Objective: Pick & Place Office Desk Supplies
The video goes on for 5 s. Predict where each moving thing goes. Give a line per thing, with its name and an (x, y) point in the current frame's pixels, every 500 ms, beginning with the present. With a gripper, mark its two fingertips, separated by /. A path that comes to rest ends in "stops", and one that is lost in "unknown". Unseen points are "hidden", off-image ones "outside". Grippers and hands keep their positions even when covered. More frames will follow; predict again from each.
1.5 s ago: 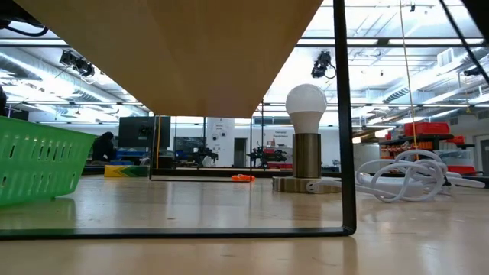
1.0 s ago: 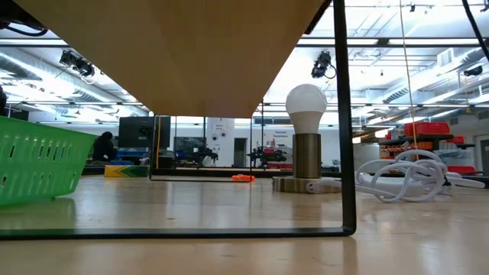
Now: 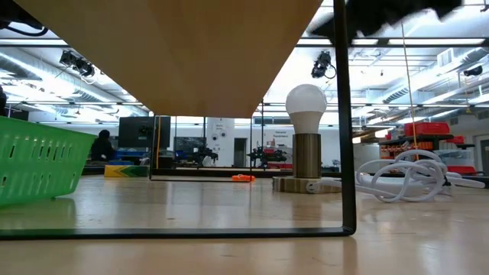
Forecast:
robot's left gripper: (129, 29)/(120, 20) (133, 56)/(128, 49) (139, 66)/(137, 61) (141, 68)/(139, 63) (141, 66)/(140, 61) (145, 55)/(143, 48) (152, 13)/outside outside outside outside outside
robot's right gripper: (309, 32)/(309, 32) (335, 97)/(334, 100) (334, 156)/(335, 156) (333, 185)/(332, 183) (336, 182)/(336, 182) (331, 131)/(331, 131) (289, 27)/(289, 28) outside outside stops

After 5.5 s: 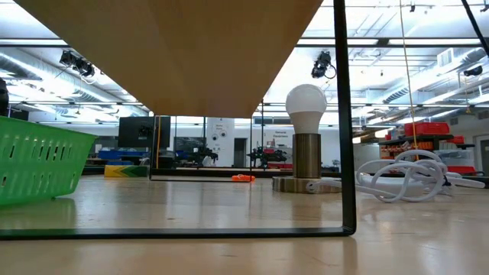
green plastic basket: (40, 160) (40, 160) (40, 160) (40, 160) (40, 160) (40, 160) (40, 160) (41, 149) (42, 137) (43, 145) (45, 152)
robot's right gripper: outside outside/(212, 9) (228, 3)/(227, 14) (247, 13)/(245, 24) (258, 10)/(255, 22) (264, 13)/(261, 24) (270, 23)/(267, 33) stops

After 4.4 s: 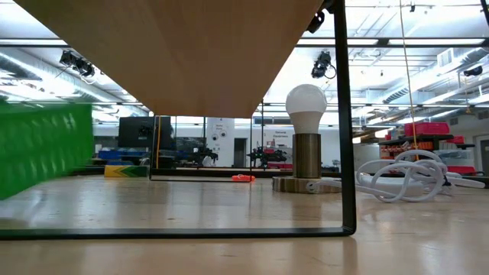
green plastic basket: (43, 144) (45, 151) (47, 158) (48, 162) stops

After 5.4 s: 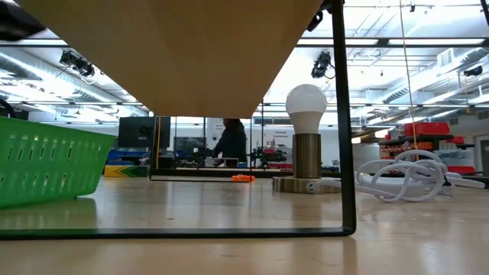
yellow desk item: hidden hidden hidden hidden hidden hidden hidden hidden hidden (7, 154) (18, 184)
robot's left gripper: outside outside outside outside outside outside outside outside outside outside (2, 9)/outside

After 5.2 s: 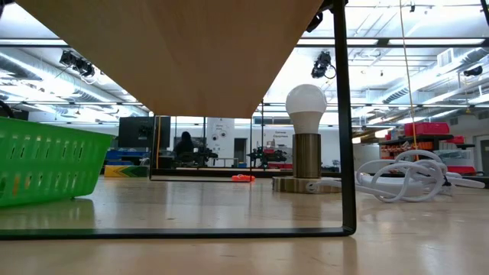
robot's left gripper: outside outside (132, 3)/outside (146, 31)/(129, 20) (150, 38)/(135, 28) stops
robot's right gripper: (276, 24)/(270, 35) outside outside (407, 31)/(377, 60) outside/(465, 76) outside outside outside outside outside outside

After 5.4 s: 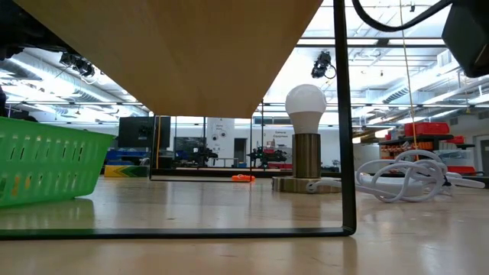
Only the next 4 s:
robot's right gripper: outside outside outside (471, 75)/(471, 75) outside outside outside outside outside

